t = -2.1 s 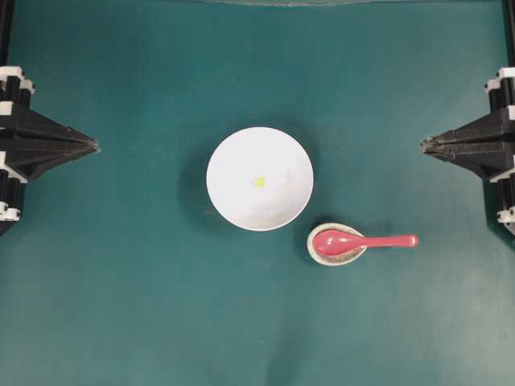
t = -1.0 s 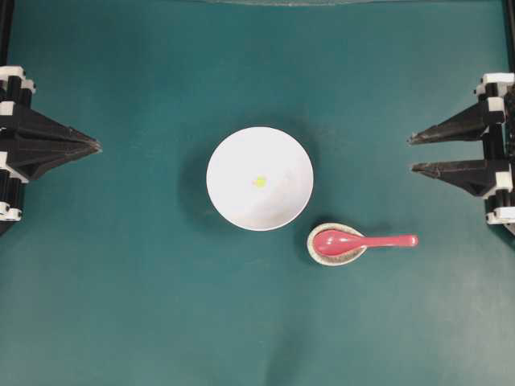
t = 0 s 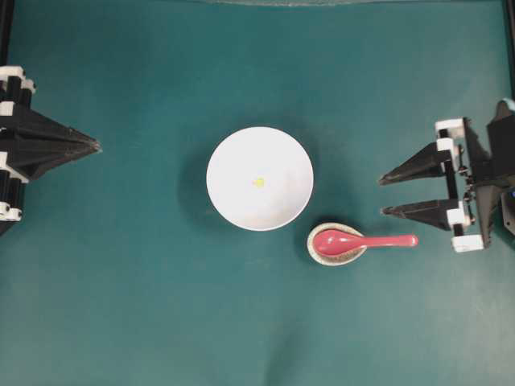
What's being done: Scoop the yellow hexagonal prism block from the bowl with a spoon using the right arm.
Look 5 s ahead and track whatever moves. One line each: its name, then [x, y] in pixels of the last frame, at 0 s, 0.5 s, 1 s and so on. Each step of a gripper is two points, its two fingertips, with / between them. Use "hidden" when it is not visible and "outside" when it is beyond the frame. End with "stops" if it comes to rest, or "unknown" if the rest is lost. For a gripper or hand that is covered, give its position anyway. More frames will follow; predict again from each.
red spoon: [361, 242] [361, 242] [361, 242] [361, 242] [361, 242] [361, 242] [361, 242] [361, 242] [360, 242] [358, 241] [351, 212]
robot's right gripper: [390, 222]/[384, 172] [376, 249]/[370, 203] [382, 266]/[377, 221] [380, 263]/[376, 219] [383, 260]/[380, 216] [384, 262]/[380, 218] [384, 262]/[379, 219] [383, 259]/[379, 223] [383, 254]/[379, 227] [380, 255]/[377, 227] [374, 226]/[371, 196]

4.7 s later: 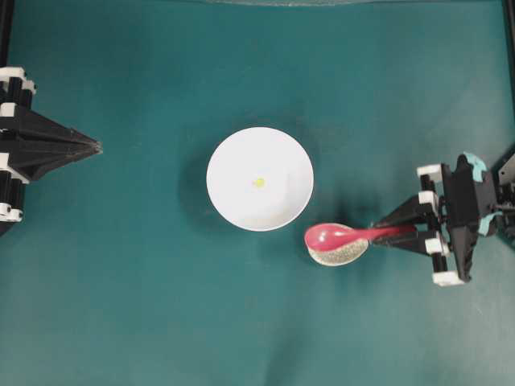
red spoon: [356, 236] [349, 195] [340, 195] [322, 181] [318, 179] [315, 180] [302, 175] [294, 173] [287, 174] [276, 175] [265, 169]
yellow hexagonal block: [260, 183] [260, 183] [260, 183] [260, 183] [260, 183] [260, 183] [260, 183] [259, 183] [256, 183] [247, 187] [243, 191]
robot's right gripper: [380, 249]/[376, 220] [372, 209]/[370, 178] [366, 206]/[363, 175] [344, 179]/[347, 151] [340, 191]/[344, 165] [341, 187]/[347, 161] [325, 185]/[332, 160] [311, 182]/[318, 158] [302, 183]/[309, 159] [293, 191]/[300, 168] [282, 187]/[289, 168]

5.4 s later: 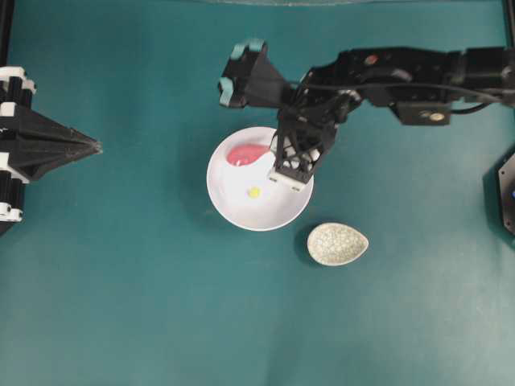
red spoon: [260, 151] [310, 146] [351, 157] [358, 204] [360, 221] [361, 237] [365, 240] stops
robot's right gripper: [278, 162]/[285, 143] [325, 147]/[331, 124] [380, 165]/[387, 142] [383, 226]/[390, 204] [391, 250]/[396, 228] [382, 250]/[387, 228] [381, 256]/[389, 221] [382, 255]/[388, 216] [369, 248]/[367, 193] [365, 266]/[356, 211] [387, 278]/[374, 227]

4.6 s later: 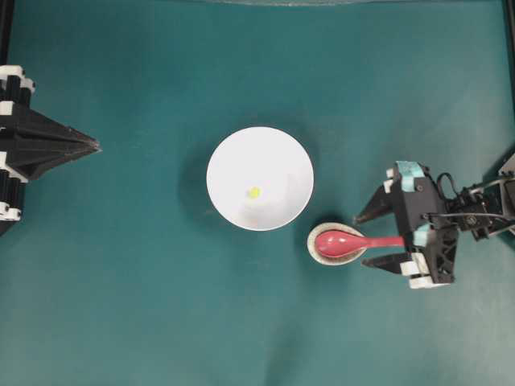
red spoon: [363, 243] [363, 243] [363, 243] [363, 243] [363, 243] [363, 243] [363, 243] [358, 230] [352, 213] [343, 177] [326, 175]
robot's right gripper: [368, 269]/[358, 215] [388, 278]/[375, 228] [376, 250]/[370, 197] [376, 264]/[372, 212] [380, 268]/[375, 217] [381, 263]/[376, 221] [381, 259]/[377, 225] [380, 259]/[376, 230] [369, 224]/[366, 193] [357, 185]/[357, 154] [342, 188]/[342, 158]

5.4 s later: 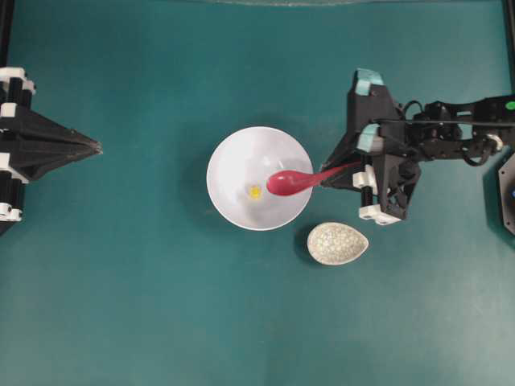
red spoon: [311, 179] [299, 186] [295, 189] [290, 188] [279, 185] [265, 178] [254, 169] [284, 168] [309, 171] [310, 171] [305, 175]
yellow hexagonal block: [254, 192] [254, 192] [254, 192] [251, 189] [245, 180] [241, 167] [256, 178] [265, 191] stops
robot's right gripper: [325, 191]/[325, 161] [314, 200]/[314, 172] [313, 198]/[312, 171] [312, 201]/[313, 174] [295, 196]/[296, 170] [282, 190]/[285, 164] [269, 181]/[272, 154] [297, 178]/[298, 149] [329, 174]/[334, 147] [327, 178]/[330, 152] [319, 182]/[319, 155]

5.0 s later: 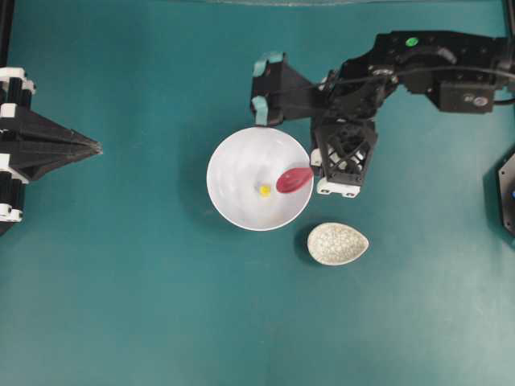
red spoon: [305, 175] [297, 182] [288, 189] [272, 179] [262, 170] [284, 174] [305, 179] [299, 180] [290, 182] [272, 177] [262, 173]
yellow hexagonal block: [265, 191] [261, 188] [258, 185] [246, 171] [242, 166] [268, 192] [268, 192] [268, 192] [262, 189] [245, 179] [235, 171]
robot's right gripper: [319, 182]/[320, 155] [312, 199]/[311, 173] [301, 197]/[301, 170] [280, 180]/[282, 154] [274, 175]/[275, 148] [301, 180]/[301, 153] [319, 184]/[319, 157] [313, 187]/[314, 160] [304, 189]/[305, 164] [280, 184]/[282, 159] [269, 173]/[271, 147]

